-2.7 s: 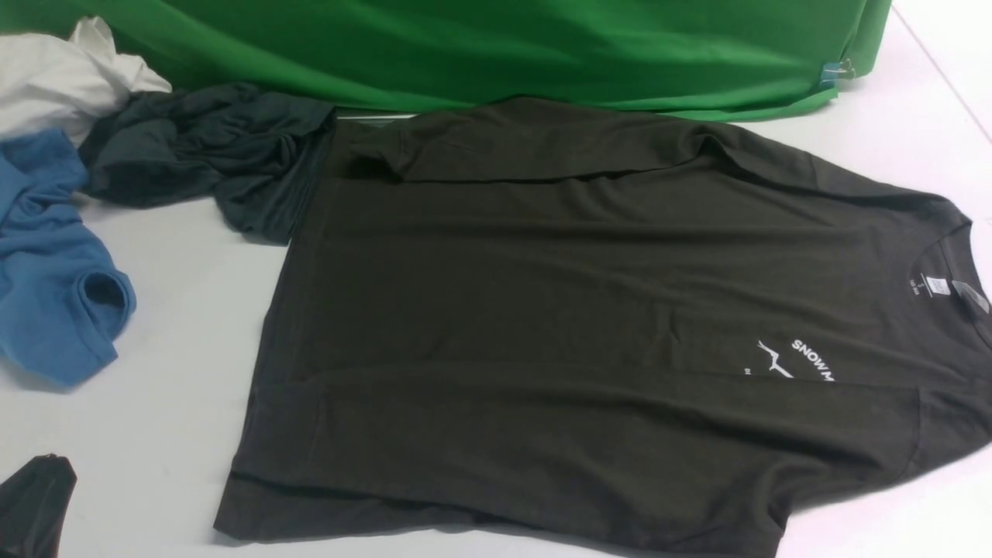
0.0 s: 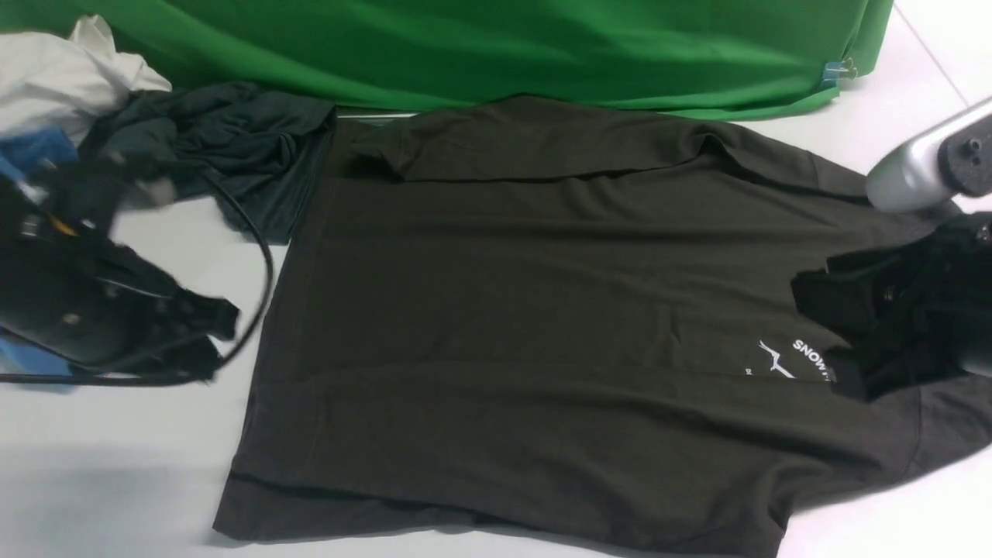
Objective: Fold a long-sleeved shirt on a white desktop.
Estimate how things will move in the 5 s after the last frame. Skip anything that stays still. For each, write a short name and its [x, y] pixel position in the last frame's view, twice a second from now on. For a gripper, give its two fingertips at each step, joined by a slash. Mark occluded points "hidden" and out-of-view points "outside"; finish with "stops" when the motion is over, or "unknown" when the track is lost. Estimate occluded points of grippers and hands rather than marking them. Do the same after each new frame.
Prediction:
robot's left gripper: [181, 370]/[216, 370] [240, 403]/[302, 399] [276, 400]/[279, 400] [283, 354]/[285, 354] [279, 250]/[281, 250] [274, 343]/[309, 333] [299, 364]/[352, 348] [302, 371]/[336, 362] [311, 378]/[313, 378] [289, 370]/[291, 370] [324, 322]/[326, 321]
robot's right gripper: [804, 294]/[837, 277] [811, 321]/[844, 303] [821, 344]/[853, 324] [823, 347]/[855, 326] [824, 350]/[856, 328] [827, 354]/[859, 333] [828, 356]/[860, 334] [828, 356]/[860, 334] [828, 356]/[860, 334] [828, 356]/[860, 334] [862, 391]/[907, 370]

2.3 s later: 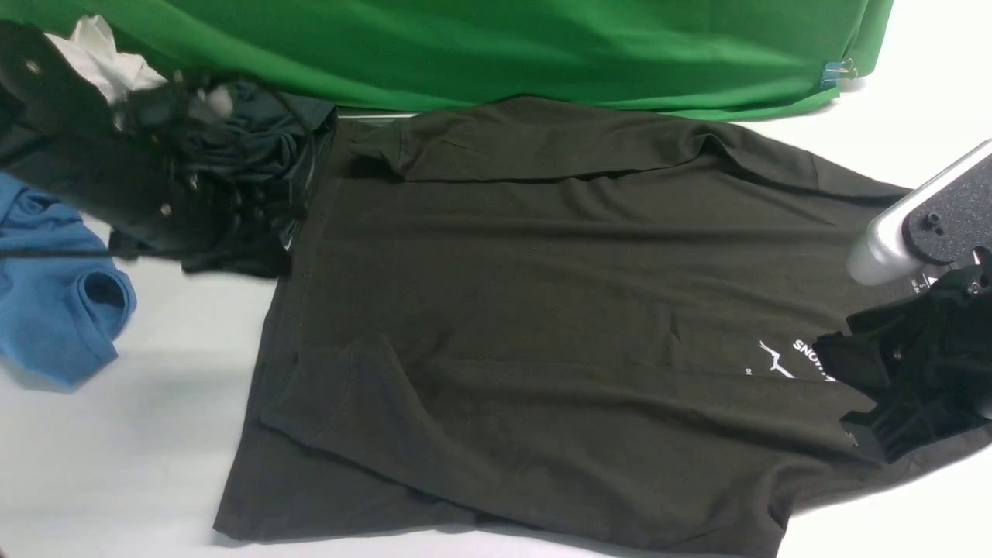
robot's left gripper: [277, 270]/[286, 268] [287, 364]/[339, 348] [301, 368]/[351, 353] [314, 376]/[320, 374] [293, 370]/[296, 369] [319, 346]/[321, 346] [301, 296]/[305, 295] [296, 331]/[346, 327] [312, 366]/[354, 362] [329, 367]/[336, 367] [326, 372]/[336, 371]
robot's right gripper: [827, 355]/[859, 333] [827, 354]/[859, 333] [828, 356]/[860, 334] [828, 356]/[860, 334] [828, 356]/[860, 334] [828, 357]/[860, 335] [884, 409]/[947, 383] [870, 394]/[933, 368] stops

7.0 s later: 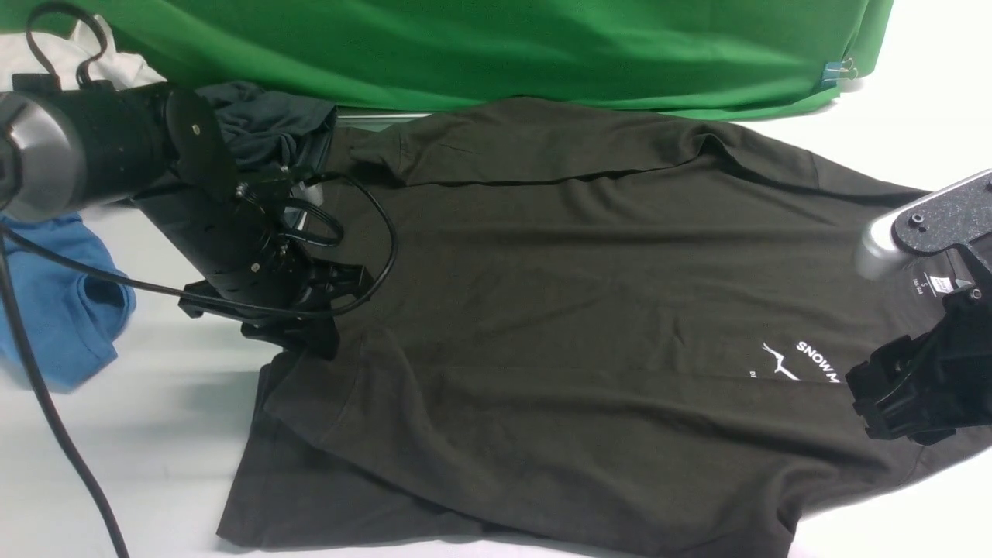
robot's left gripper: [320, 349]/[330, 349] [310, 349]/[338, 348] [300, 345]/[328, 346] [324, 357]/[334, 357] [325, 325]/[333, 325] [325, 208]/[333, 209] [311, 150]/[319, 151] [294, 193]/[320, 195] [310, 132]/[373, 117] [350, 165]/[398, 147] [365, 151]/[403, 126]
robot's right gripper: [860, 385]/[922, 359] [860, 385]/[922, 359] [859, 383]/[921, 357] [859, 383]/[921, 357] [859, 383]/[921, 357] [859, 383]/[921, 357] [852, 374]/[931, 344] [907, 323]/outside [857, 261]/[941, 250] [780, 243]/[847, 218] [779, 240]/[846, 214]

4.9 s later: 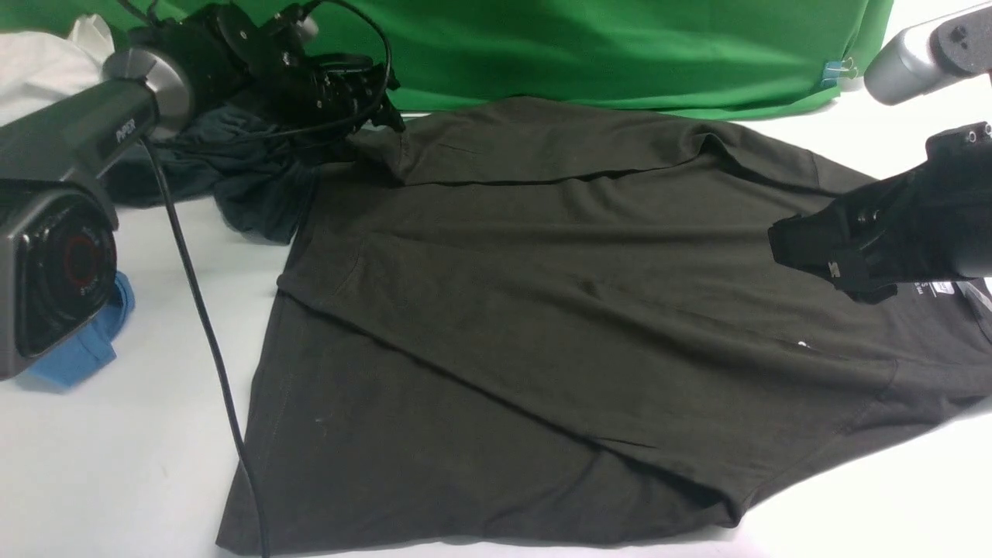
robot's left gripper: [358, 149]/[401, 123] [386, 147]/[389, 145] [334, 36]/[337, 36] [363, 190]/[366, 190] [342, 252]/[351, 251] [278, 265]/[345, 261] [224, 537]/[305, 516] outside/[300, 551] [266, 535]/[273, 534] [174, 489]/[181, 489] [172, 483]/[179, 483]
robot's right gripper: [779, 240]/[846, 214] [779, 243]/[845, 217] [793, 271]/[859, 245] [818, 249]/[890, 228] [819, 249]/[890, 227] [832, 246]/[905, 220] [833, 234]/[906, 208] [832, 241]/[905, 215] [867, 326]/[940, 291] [856, 518]/[868, 439] [827, 497]/[838, 435]

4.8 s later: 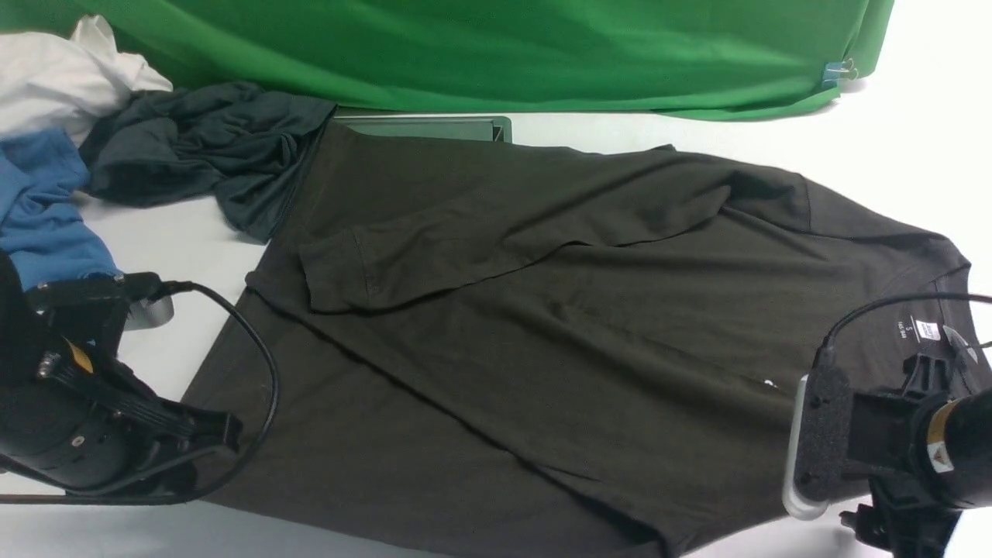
black long-sleeved shirt: [580, 343] [591, 336] [601, 330] [609, 282] [621, 268] [628, 276] stops
robot's left gripper: [171, 486]/[178, 486] [171, 486]/[179, 486] [161, 421]/[169, 420] [257, 138]/[264, 138] [312, 137]/[332, 139] [206, 45]/[289, 56] [354, 261]/[357, 261] [366, 283]/[368, 283] [363, 272]/[365, 272] [361, 262]/[363, 262] [365, 264]/[367, 264]
robot's right gripper: [856, 521]/[866, 448] [850, 478]/[852, 470] [926, 457]/[929, 448] [917, 281]/[922, 274] [859, 266]/[879, 247] [823, 153]/[856, 136] [706, 281]/[708, 280] [768, 100]/[771, 99] [674, 231]/[676, 229] [684, 114]/[688, 112] [568, 162]/[575, 156]

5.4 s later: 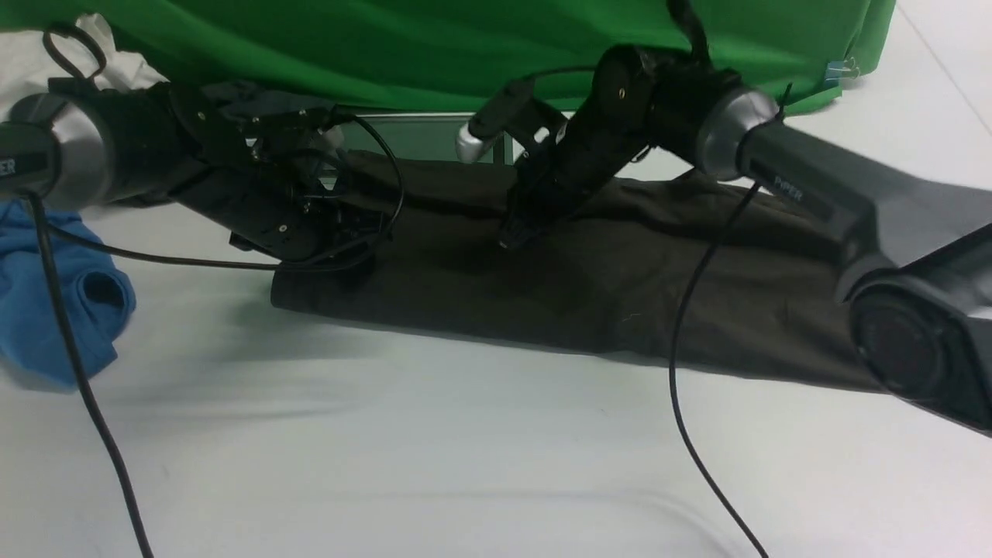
black long-sleeved shirt: [628, 276] [628, 273] [628, 273] [628, 273] [628, 273] [616, 277] [580, 298] [531, 325] [555, 331] [656, 336] [736, 341]
robot's left gripper: [365, 265]/[367, 265] [365, 265]/[367, 265] [344, 221]/[355, 220] [218, 287]/[292, 253] [286, 315]/[341, 269] [294, 316]/[307, 308] [227, 359]/[234, 356] [122, 462]/[129, 456] [272, 156]/[279, 153] [877, 259]/[895, 260] [803, 251]/[895, 284]
robot's right gripper: [509, 227]/[510, 225] [597, 116]/[602, 114] [646, 74]/[678, 65] [786, 198]/[853, 195] [791, 179]/[859, 177] [791, 189]/[860, 192] [803, 207]/[842, 207] [811, 202]/[814, 202] [863, 90]/[868, 90] [932, 49]/[943, 48] [922, 51]/[940, 50]

